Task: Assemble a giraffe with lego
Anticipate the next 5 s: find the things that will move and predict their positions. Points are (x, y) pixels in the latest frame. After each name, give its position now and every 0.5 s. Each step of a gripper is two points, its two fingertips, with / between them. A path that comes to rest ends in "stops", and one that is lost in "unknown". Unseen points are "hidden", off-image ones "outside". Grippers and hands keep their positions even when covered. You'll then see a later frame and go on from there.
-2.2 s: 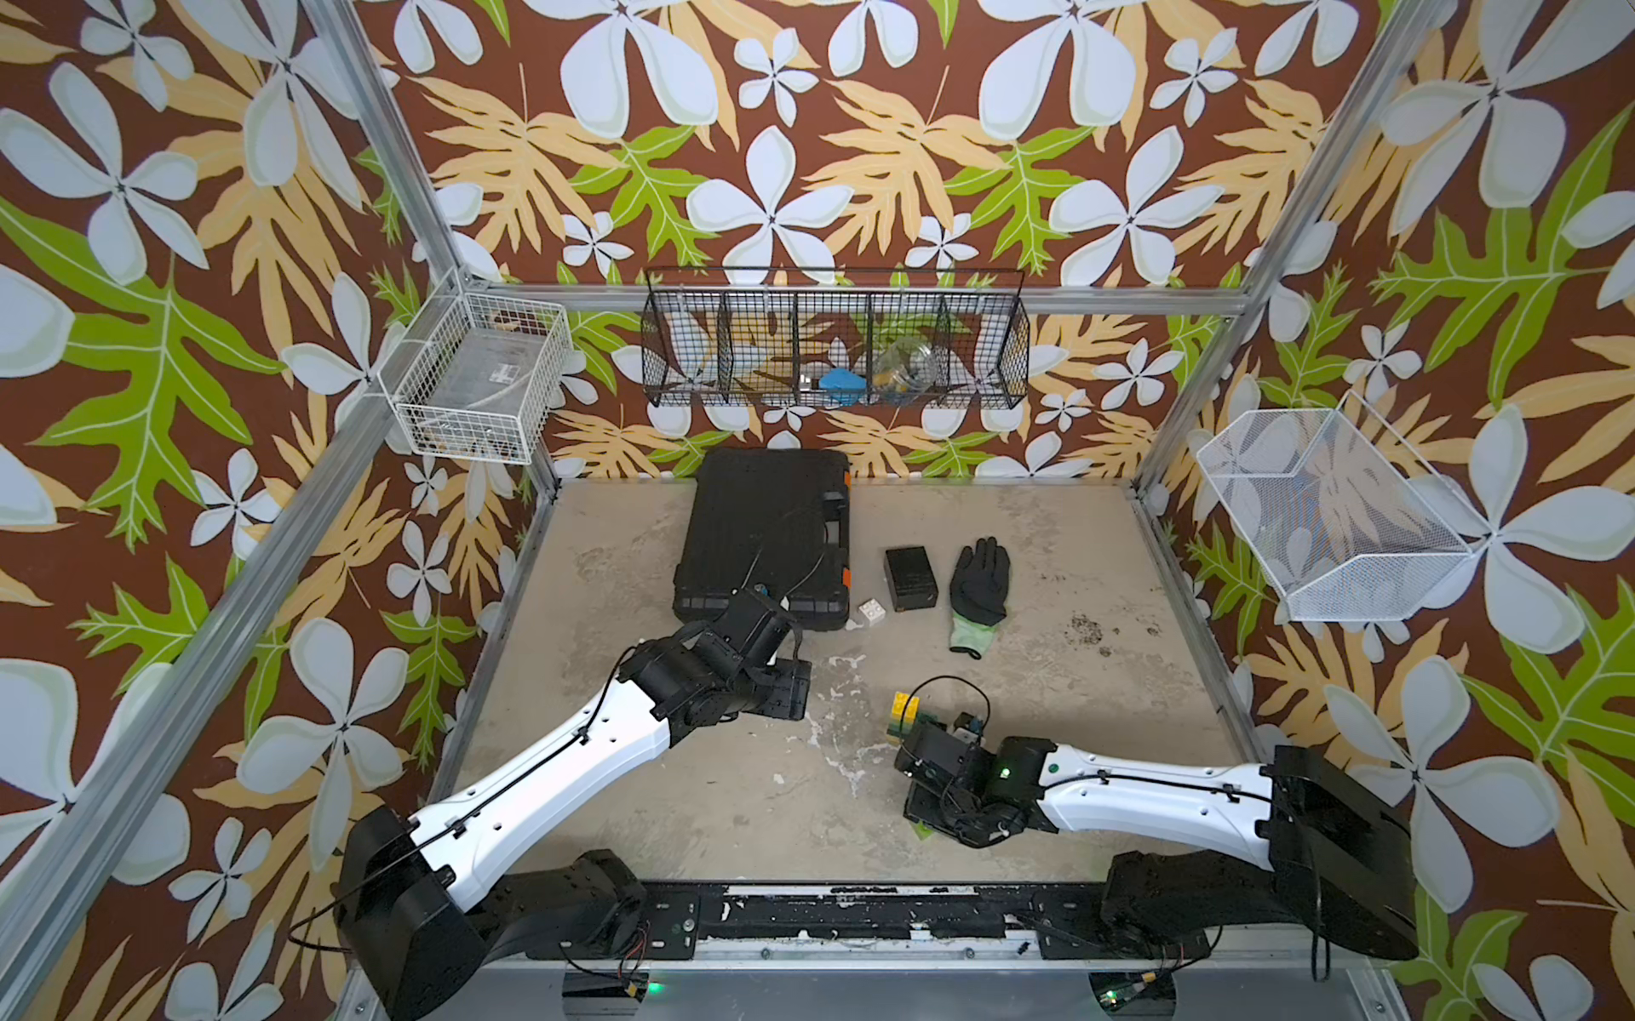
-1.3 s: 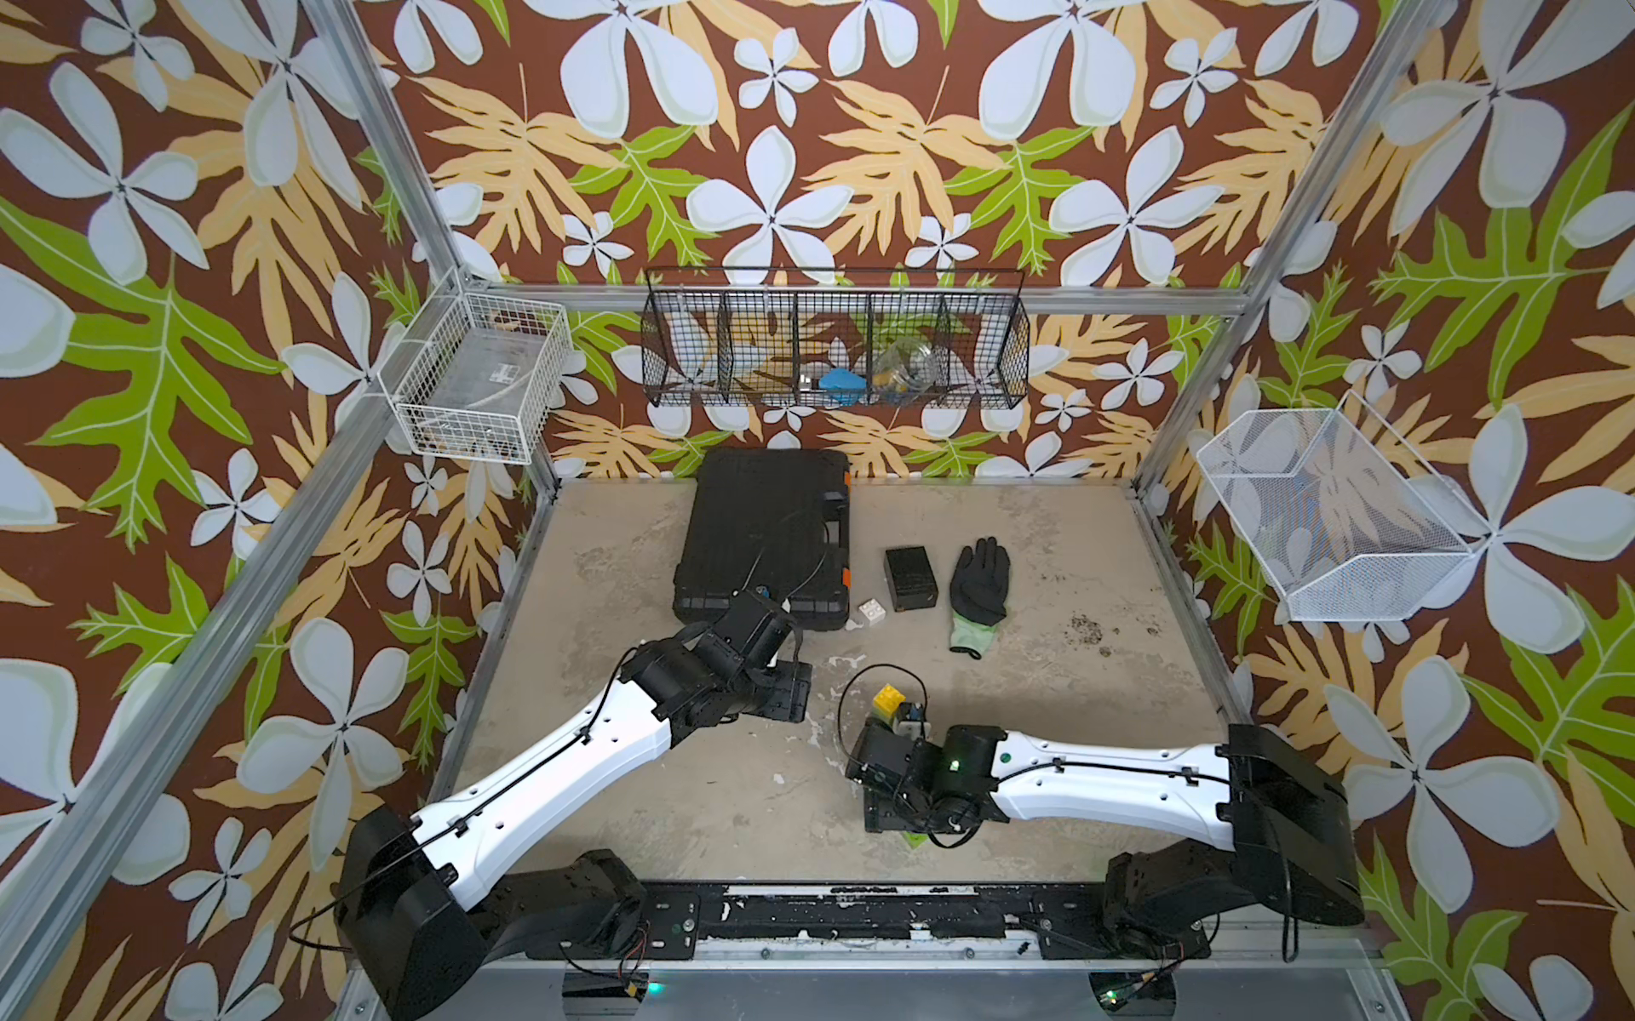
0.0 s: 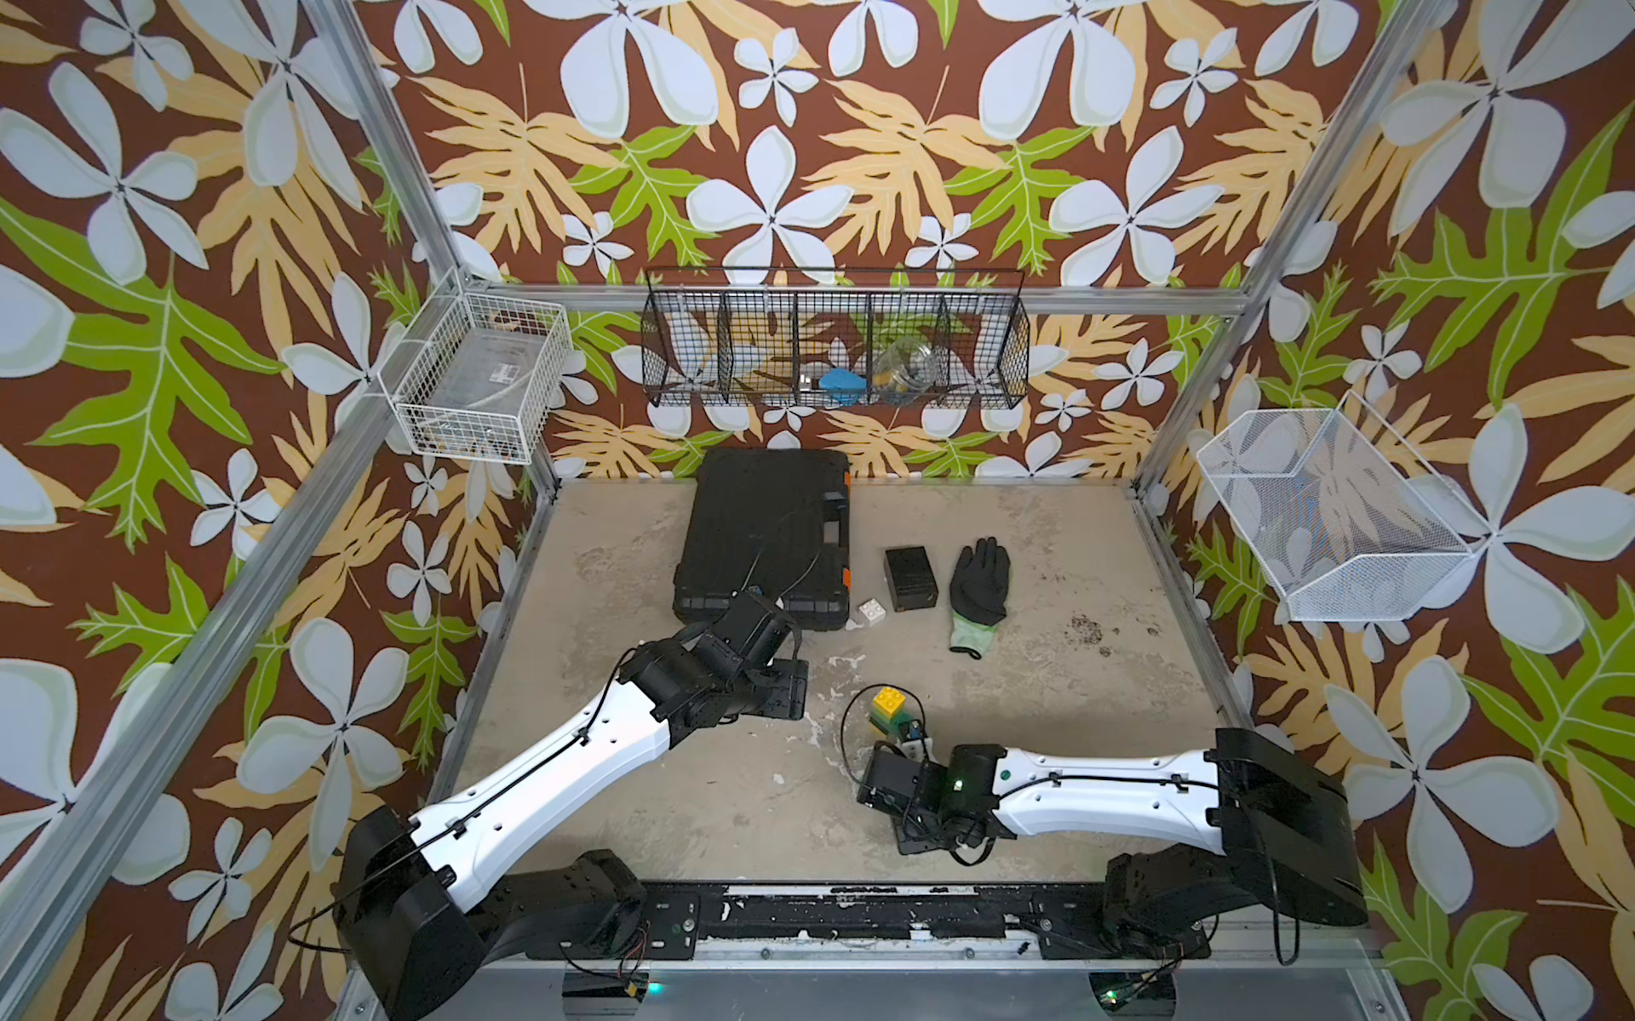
robot's right gripper: (910, 825)/(929, 822) (891, 803)/(913, 798) (895, 672)/(915, 662) (886, 685)/(902, 671) (884, 693)/(899, 678) (880, 698)/(894, 683) (881, 698)/(895, 684) (880, 701)/(899, 683) (880, 668)/(925, 640) (984, 770)/(1047, 795) (981, 796)/(1037, 837)

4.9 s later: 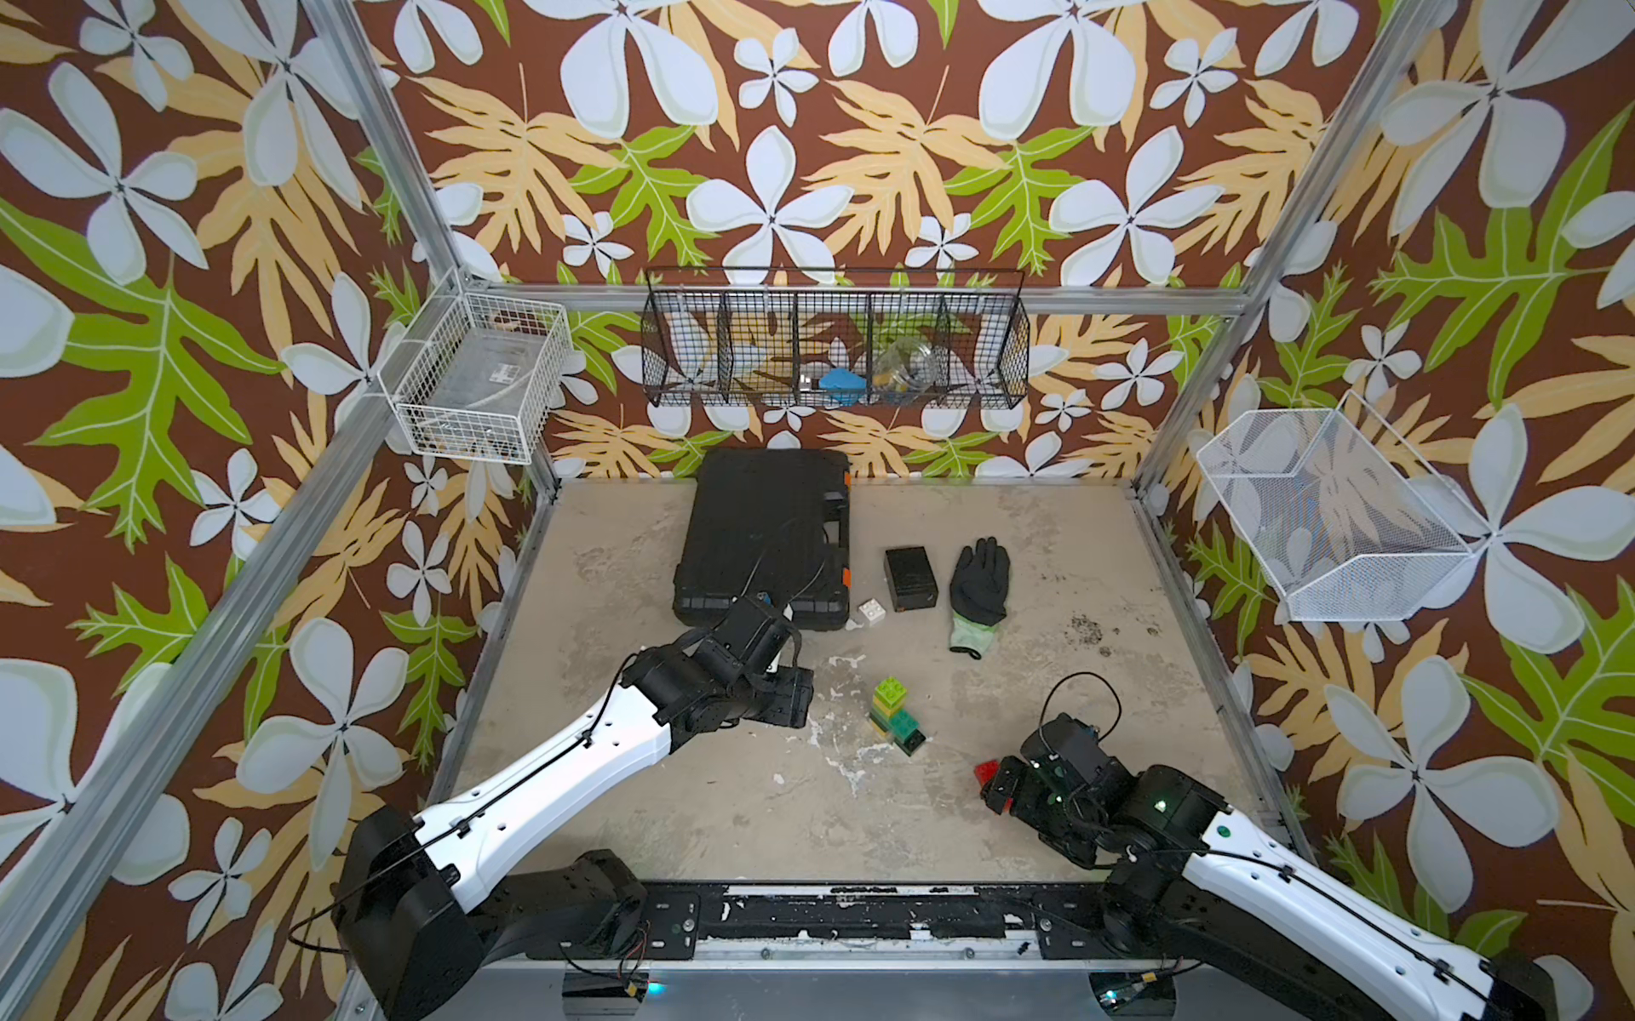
robot's right gripper: (984, 792)/(1044, 831) (967, 771)/(1008, 818) (974, 739)/(1022, 774) (984, 745)/(1045, 773) (973, 763)/(1034, 797) (961, 754)/(1020, 790) (944, 749)/(1006, 778) (950, 750)/(1003, 770) (955, 758)/(1007, 777) (954, 755)/(1012, 787) (940, 749)/(996, 781)

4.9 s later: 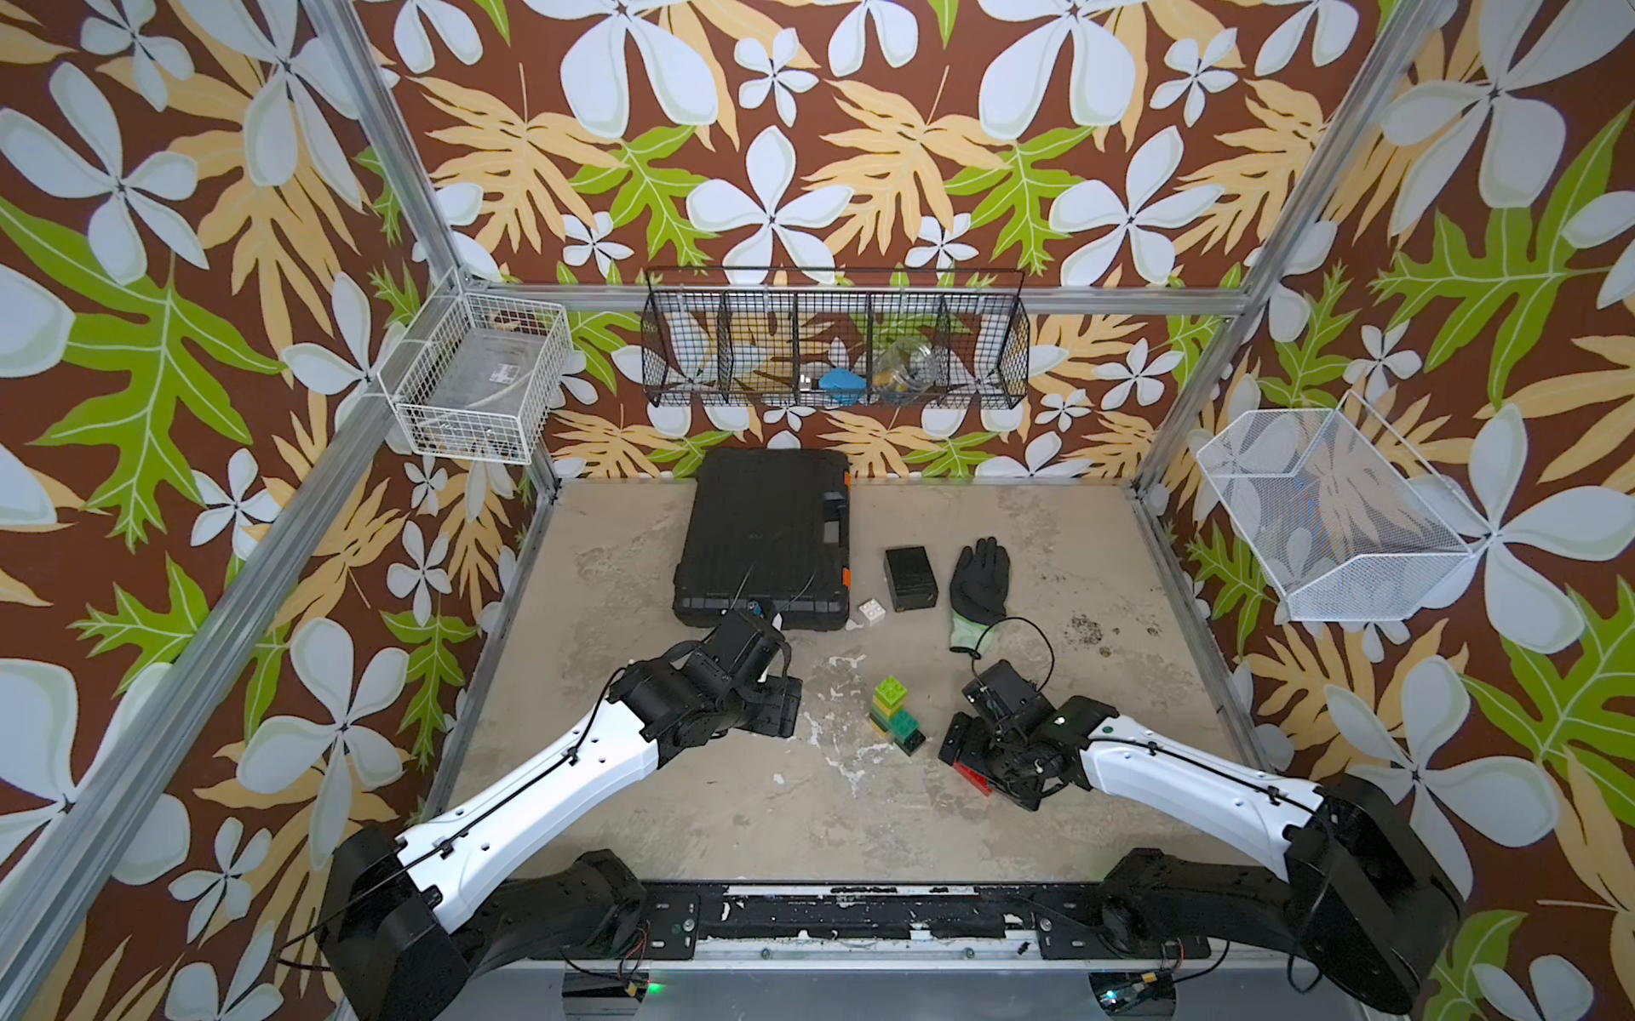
lime green lego brick: (889, 692) (889, 692) (889, 692) (889, 692) (889, 692) (889, 692) (897, 692) (899, 692) (899, 692) (906, 699) (928, 726)
yellow, green and black lego assembly: (897, 722) (897, 722) (897, 722) (897, 722) (897, 722) (897, 722) (902, 726) (904, 727) (904, 727) (913, 733) (938, 749)
robot's left gripper: (746, 690)/(798, 702) (746, 688)/(798, 700) (746, 689)/(798, 700) (745, 689)/(797, 700) (752, 692)/(797, 702) (808, 685)/(848, 690) (833, 707)/(871, 709) (829, 728)/(868, 731) (835, 698)/(875, 700) (847, 701)/(885, 704) (872, 740)/(910, 749)
robot's right gripper: (943, 753)/(999, 785) (932, 738)/(991, 760) (943, 756)/(1003, 772) (942, 759)/(997, 770) (954, 760)/(993, 768) (952, 718)/(996, 730) (968, 705)/(1012, 720) (981, 712)/(1025, 729) stops

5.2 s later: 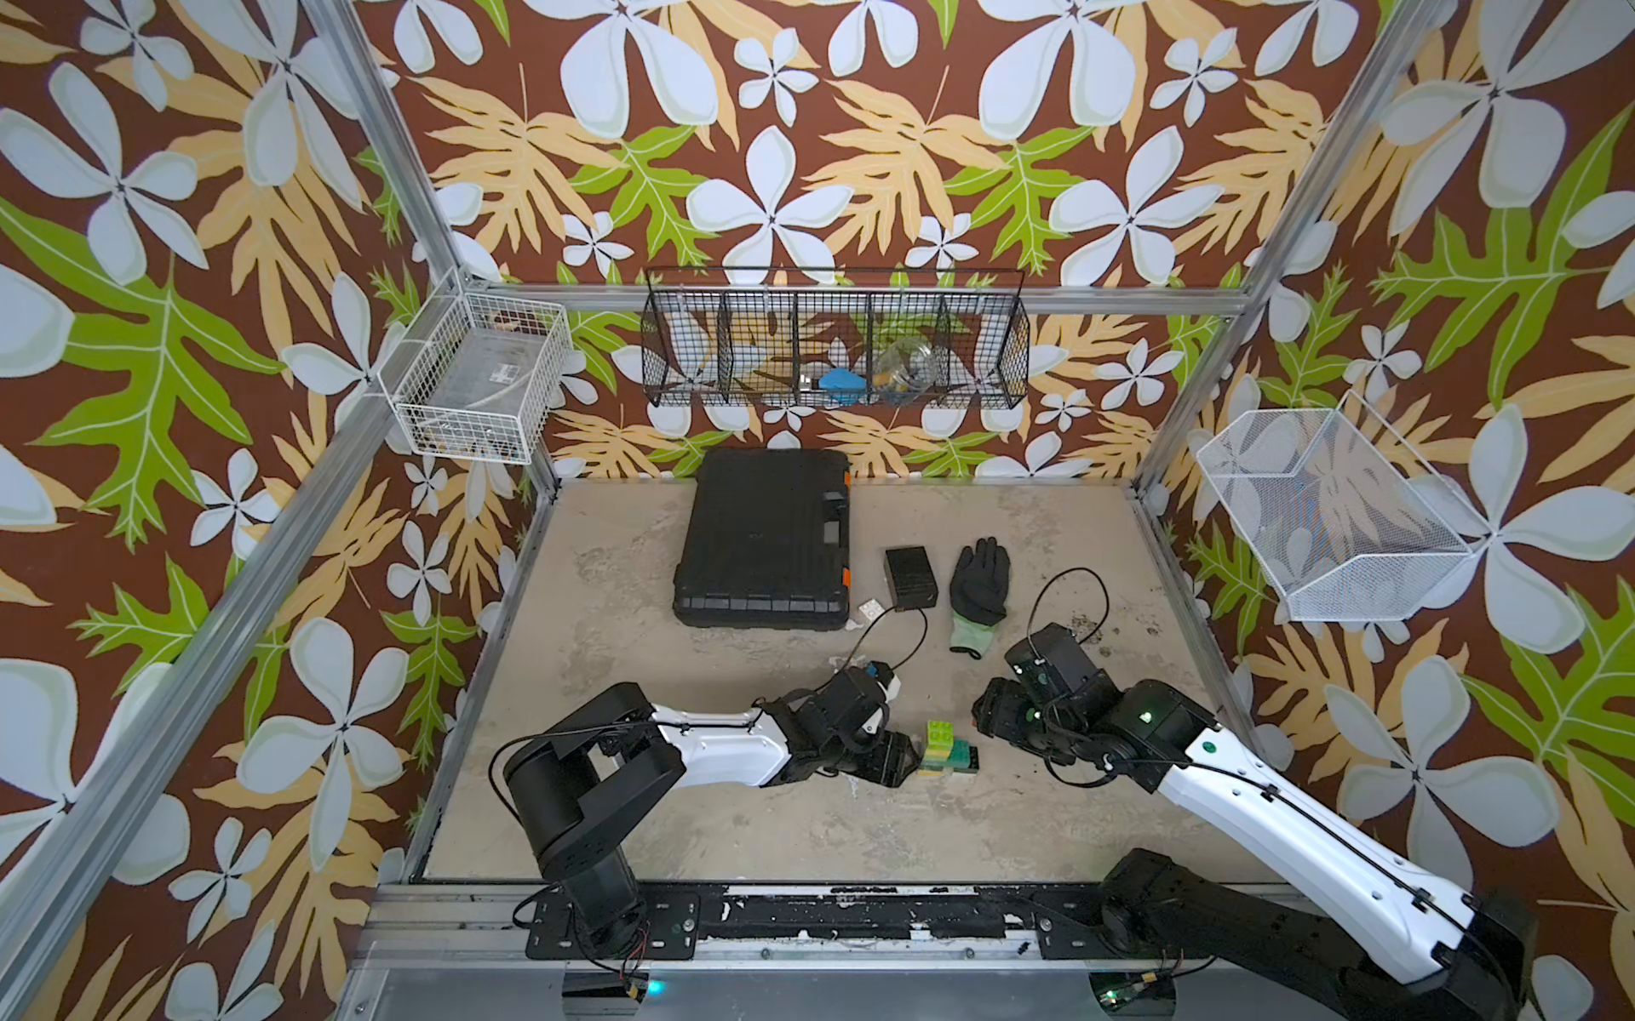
robot's left gripper: (879, 753)/(916, 765) (842, 741)/(883, 754) (793, 706)/(836, 718) (783, 702)/(827, 714) stops
robot's right gripper: (976, 709)/(1020, 726) (934, 683)/(980, 685) (905, 715)/(950, 710) (907, 722)/(953, 719) stops

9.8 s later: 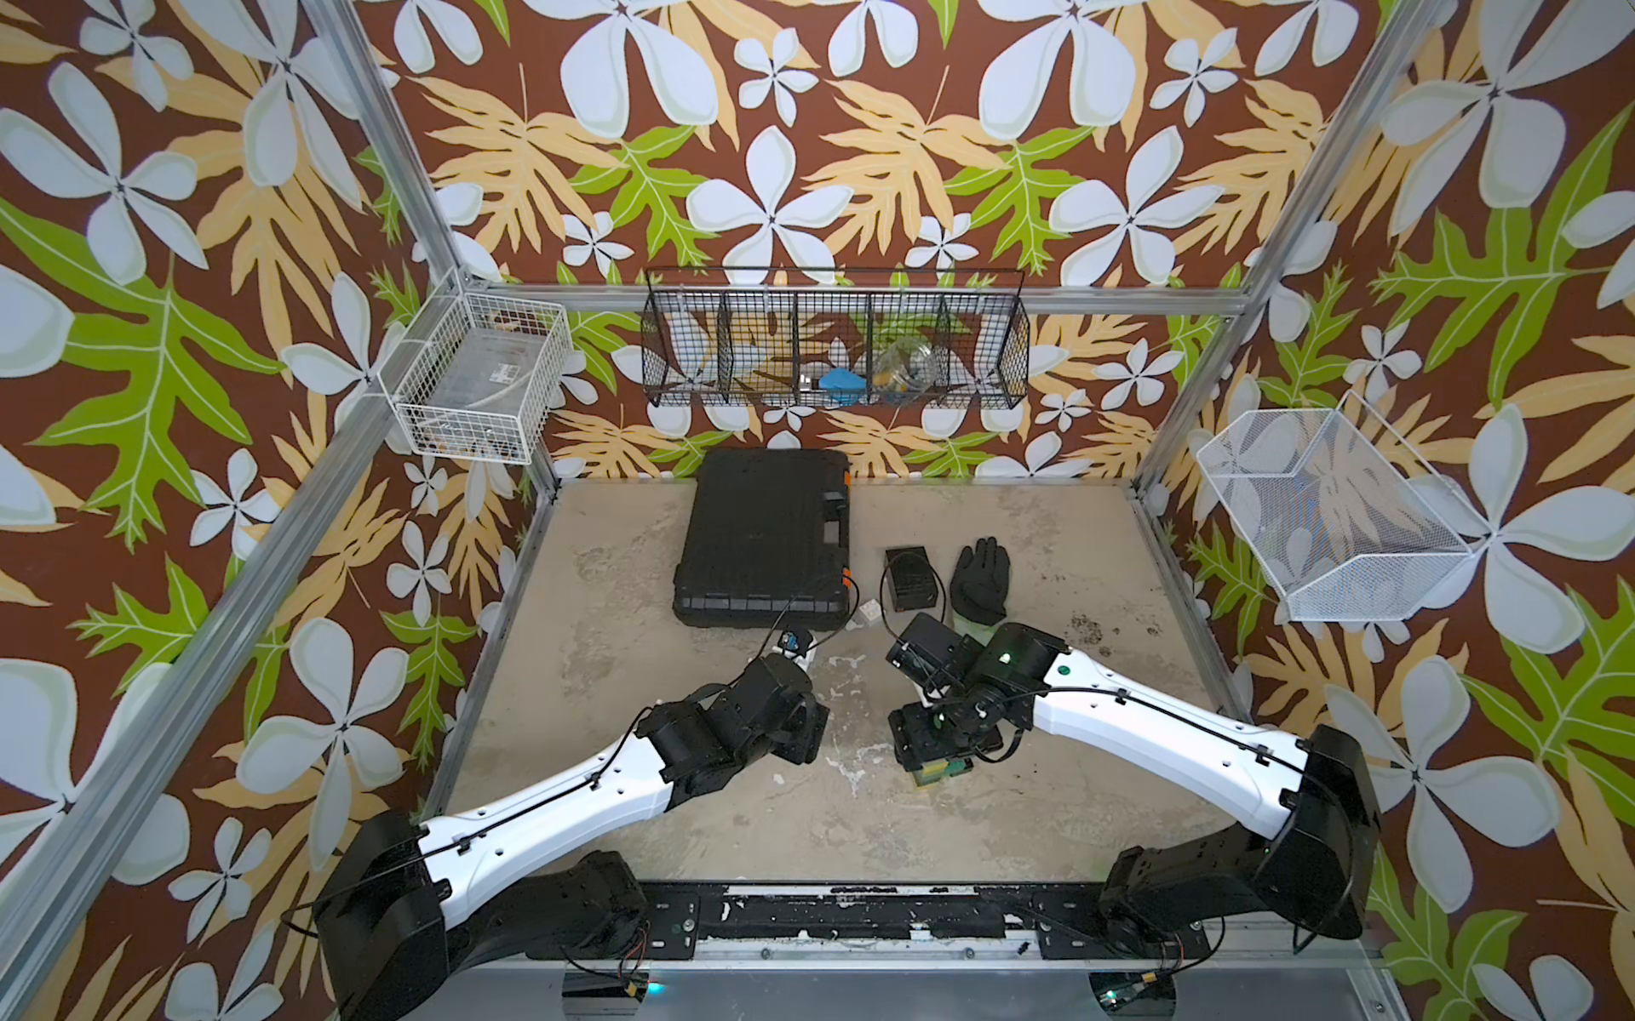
robot's left gripper: (781, 696)/(826, 715) (816, 644)/(881, 674) (896, 579)/(953, 606) (870, 603)/(922, 626) (864, 598)/(914, 622) (862, 619)/(904, 638) (869, 610)/(905, 626) (874, 616)/(888, 621) (863, 613)/(885, 619) (881, 674)/(909, 677) (894, 692)/(922, 696)
robot's right gripper: (899, 756)/(951, 744) (892, 724)/(961, 716) (969, 693)/(1038, 708) (982, 671)/(1050, 682) (991, 664)/(1057, 677) (995, 661)/(1058, 674) (1000, 657)/(1063, 671) (1001, 655)/(1063, 669) (1011, 678)/(1075, 691) (995, 694)/(1056, 706) (984, 701)/(1047, 708)

